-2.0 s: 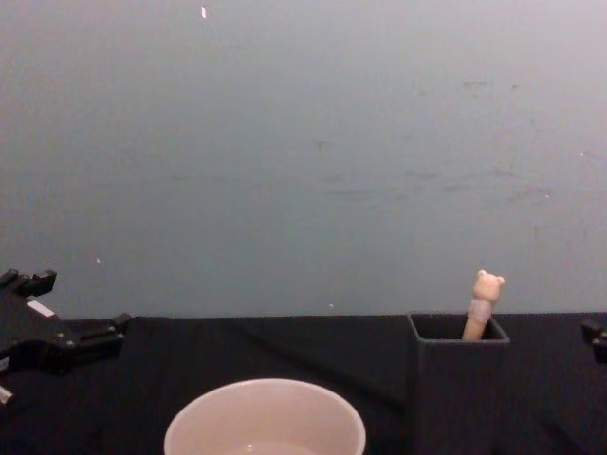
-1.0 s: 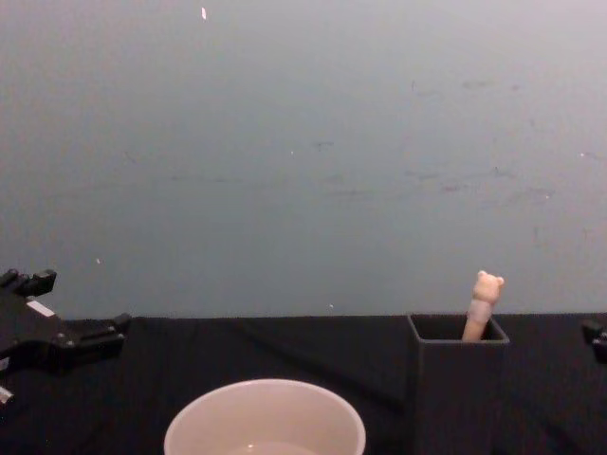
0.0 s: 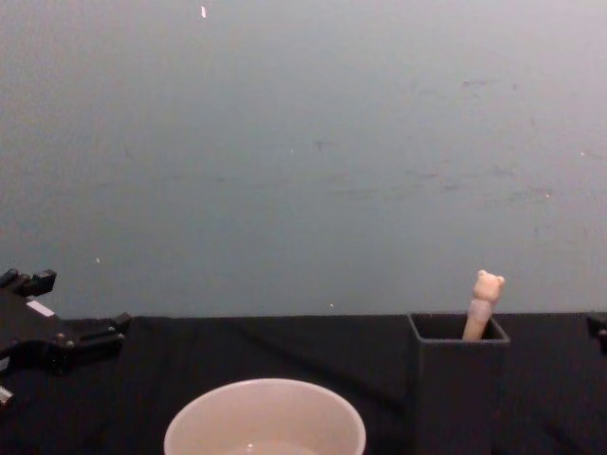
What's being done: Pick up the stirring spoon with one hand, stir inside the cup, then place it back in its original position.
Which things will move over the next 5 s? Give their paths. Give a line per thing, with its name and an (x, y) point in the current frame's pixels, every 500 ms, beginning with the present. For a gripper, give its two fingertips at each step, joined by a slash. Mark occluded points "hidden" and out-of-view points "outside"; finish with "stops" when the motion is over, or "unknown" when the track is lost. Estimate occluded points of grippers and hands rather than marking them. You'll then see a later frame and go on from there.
robot's right gripper: (597, 323)/outside (595, 335)/outside (541, 341)/(595, 304) (485, 321)/(544, 293) (458, 301)/(517, 284) (452, 299)/(508, 290) (454, 305)/(509, 296) (454, 304)/(509, 295) (455, 304)/(507, 295) (466, 302)/(495, 297) (477, 301)/(490, 299)

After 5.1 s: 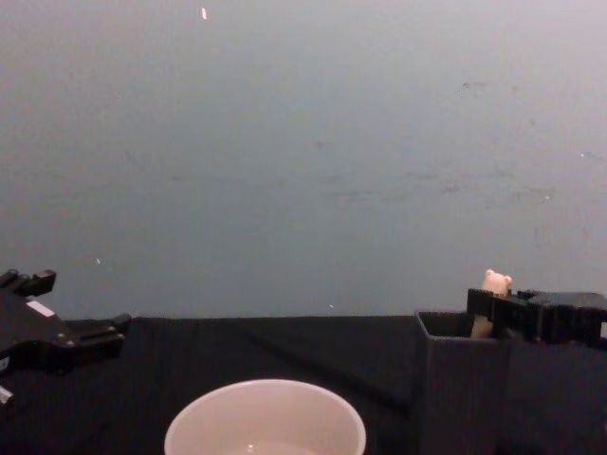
spoon with bear-shaped handle: (471, 364) (471, 364) (477, 319) (482, 274) (487, 228) (429, 271) (370, 314) (311, 356) (276, 366) (258, 372) (305, 367)
robot's right gripper: (477, 301)/(490, 299) (477, 301)/(490, 299) (476, 287)/(487, 286) (490, 227)/(502, 228) (515, 148)/(525, 151) (466, 129)/(476, 134) (379, 200)/(390, 202) (315, 273)/(327, 270) (249, 312)/(263, 305) (251, 298)/(265, 292) (299, 292)/(313, 287)

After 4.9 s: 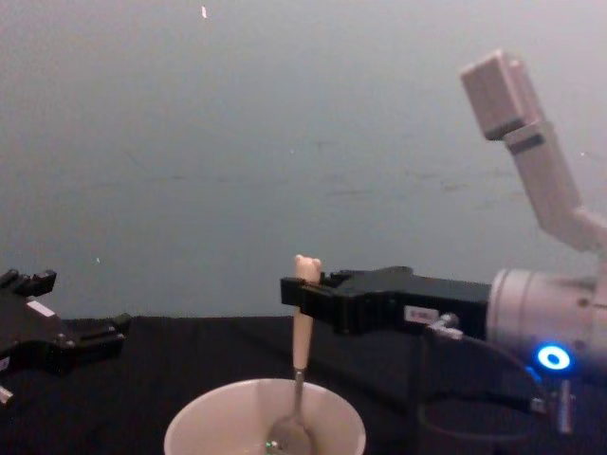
spoon with bear-shaped handle: (299, 362) (331, 385) (263, 411) (232, 388) (289, 366) (270, 373) (250, 380) (259, 379) (312, 363) (269, 408) (248, 387)
robot's right gripper: (290, 289)/(303, 284) (327, 309)/(339, 303) (259, 329)/(273, 321) (218, 313)/(234, 307) (277, 294)/(291, 289) (305, 322)/(318, 316) (245, 330)/(259, 323) (239, 293)/(254, 287) (298, 290)/(311, 284) (263, 342)/(277, 333) (217, 305)/(233, 298)

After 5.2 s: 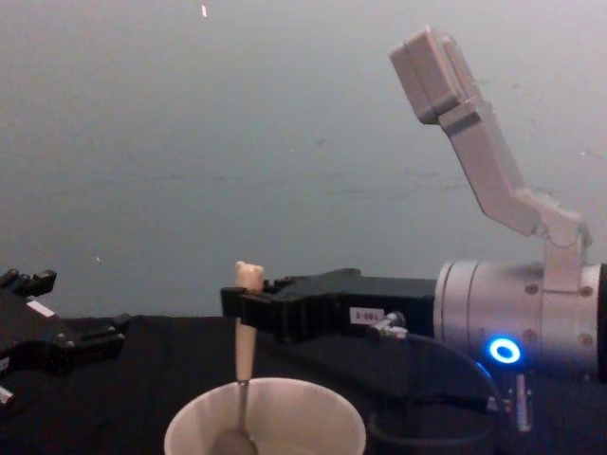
spoon with bear-shaped handle: (243, 372) (292, 367) (298, 341) (310, 297) (390, 193) (468, 186) (491, 220) (478, 273) (470, 322) (471, 347) (472, 354)
robot's right gripper: (232, 300)/(248, 294) (284, 294)/(297, 289) (286, 273)/(300, 269) (316, 219)/(330, 220) (415, 114)/(427, 121) (506, 104)/(517, 110) (519, 139)/(530, 143) (491, 198)/(502, 201) (477, 257)/(489, 258) (474, 280)/(487, 280) (473, 290)/(486, 290)

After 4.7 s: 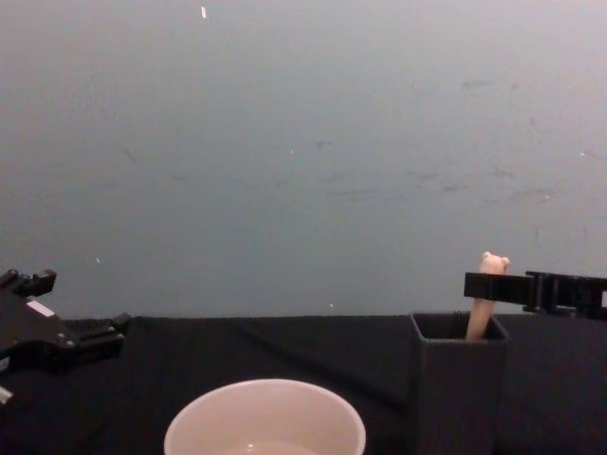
robot's right gripper: (474, 286)/(487, 286) (474, 289)/(486, 290) (469, 288)/(488, 289) (455, 287)/(498, 288) (448, 285)/(505, 284) (499, 181)/(574, 178) (536, 316)/outside (532, 362)/outside (532, 358)/outside stops

